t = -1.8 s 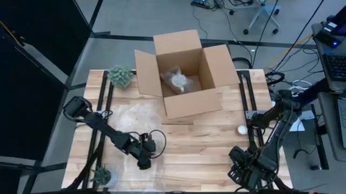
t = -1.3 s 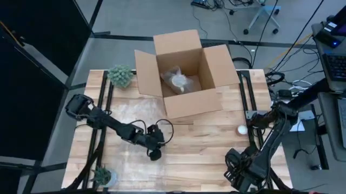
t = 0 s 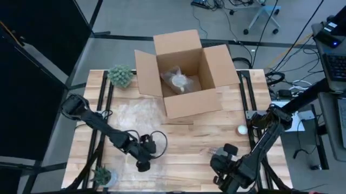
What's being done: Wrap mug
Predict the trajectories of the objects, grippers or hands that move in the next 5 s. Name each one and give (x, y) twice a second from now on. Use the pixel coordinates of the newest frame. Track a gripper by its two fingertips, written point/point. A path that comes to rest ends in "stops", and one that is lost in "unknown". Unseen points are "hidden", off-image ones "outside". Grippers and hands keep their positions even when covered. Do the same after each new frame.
patterned mug: (217, 154) (208, 145) (201, 144) (178, 147) (188, 146) (194, 143) (181, 142) (170, 140) (167, 138) stops
bubble wrap sheet: (139, 146) (146, 146) (155, 144) (155, 144) (159, 144) (164, 144) (167, 144) stops
left gripper: (154, 155)/(154, 150) (171, 155)/(172, 153) (183, 155)/(183, 151) (155, 157)/(154, 147) (175, 156)/(175, 151) (178, 157)/(179, 148) (157, 151)/(158, 142) (147, 146)/(148, 141) (149, 146)/(149, 142) (149, 146)/(149, 142) (148, 150)/(148, 146)
right gripper: (220, 160)/(221, 156) (211, 151)/(213, 147) (204, 149)/(205, 145) (184, 150)/(185, 147) (193, 149)/(194, 145) (198, 147)/(199, 143) (183, 144)/(183, 140) (170, 142)/(171, 133) (168, 143)/(169, 131) (187, 148)/(186, 134) (196, 174)/(192, 162)

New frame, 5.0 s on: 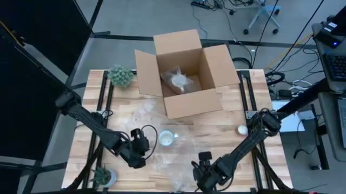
patterned mug: (167, 138) (167, 138) (174, 143) (178, 144) (178, 144) hidden hidden hidden hidden hidden hidden
bubble wrap sheet: (168, 144) (168, 145) (174, 148) (175, 149) (166, 146) (158, 144) stops
left gripper: (148, 150)/(148, 146) (148, 152)/(149, 150) (154, 156)/(154, 153) (158, 160)/(158, 158) (161, 152)/(160, 147) (158, 146)/(158, 141) (164, 148)/(164, 142) (166, 149)/(166, 143) stops
right gripper: (196, 174)/(192, 162) (196, 174)/(193, 166) (210, 171)/(209, 167) (213, 161)/(212, 158) (187, 143)/(187, 140) (172, 135)/(172, 132) (168, 132)/(168, 130) (168, 132)/(169, 130) stops

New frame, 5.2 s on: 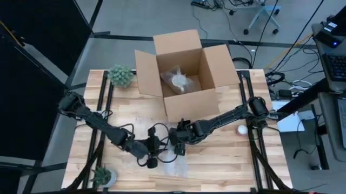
left gripper: (167, 150)/(167, 144) (173, 147)/(173, 143) (174, 147)/(174, 142) (174, 147)/(174, 142) (174, 147)/(174, 143) (175, 148)/(175, 143) (176, 149)/(176, 144) (176, 149)/(176, 144) (176, 149)/(176, 144) (175, 147)/(175, 143) (172, 141)/(171, 136)
right gripper: (170, 133)/(171, 130) (173, 135)/(174, 128) (177, 145)/(177, 135) (175, 151)/(175, 142) (172, 148)/(172, 142) (172, 145)/(173, 142) (175, 139)/(175, 135) (176, 133)/(176, 130) (175, 134)/(175, 131) (171, 136)/(172, 132) (171, 137)/(172, 134)

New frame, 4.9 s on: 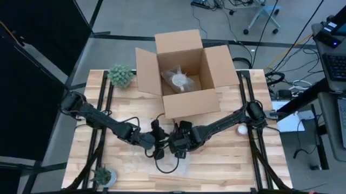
left gripper: (170, 141)/(169, 135) (178, 142)/(177, 136) (179, 142)/(179, 137) (179, 142)/(178, 137) (178, 139)/(177, 133) (179, 140)/(178, 134) (180, 144)/(179, 138) (180, 145)/(180, 140) (168, 145)/(168, 137) (143, 148)/(144, 134) (136, 152)/(138, 139)
right gripper: (171, 137)/(171, 134) (172, 138)/(172, 135) (174, 140)/(174, 135) (175, 145)/(175, 136) (172, 147)/(173, 139) (173, 146)/(173, 138) (176, 143)/(177, 134) (177, 140)/(178, 133) stops

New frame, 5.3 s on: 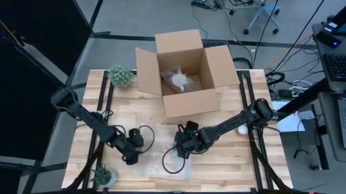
bubble wrap sheet: (162, 150) (169, 151) (169, 151) (170, 151) (171, 151) (173, 151) (175, 152) stops
left gripper: (141, 153)/(143, 141) (149, 158)/(149, 149) (152, 154)/(152, 145) (156, 148)/(154, 141) (157, 149)/(157, 147) (167, 147)/(166, 145) (175, 146)/(175, 144) (177, 148)/(177, 145) (177, 147)/(177, 145) (177, 147)/(177, 145) (170, 152)/(170, 150)

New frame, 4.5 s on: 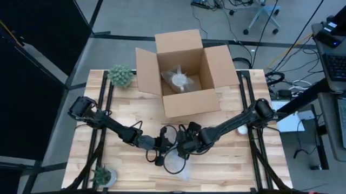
left gripper: (177, 147)/(177, 145) (170, 152)/(170, 150) (164, 157)/(164, 155) (175, 153)/(175, 151) (180, 151)/(180, 149) (181, 151)/(180, 149) (181, 151)/(180, 149) (181, 151)/(180, 148) (181, 150)/(180, 148) (177, 146)/(176, 143) (172, 141)/(170, 137)
right gripper: (178, 140)/(179, 136) (178, 140)/(179, 136) (178, 140)/(179, 136) (178, 140)/(179, 136) (183, 144)/(184, 134) (181, 149)/(183, 134) (180, 147)/(182, 136) (180, 144)/(182, 137) stops

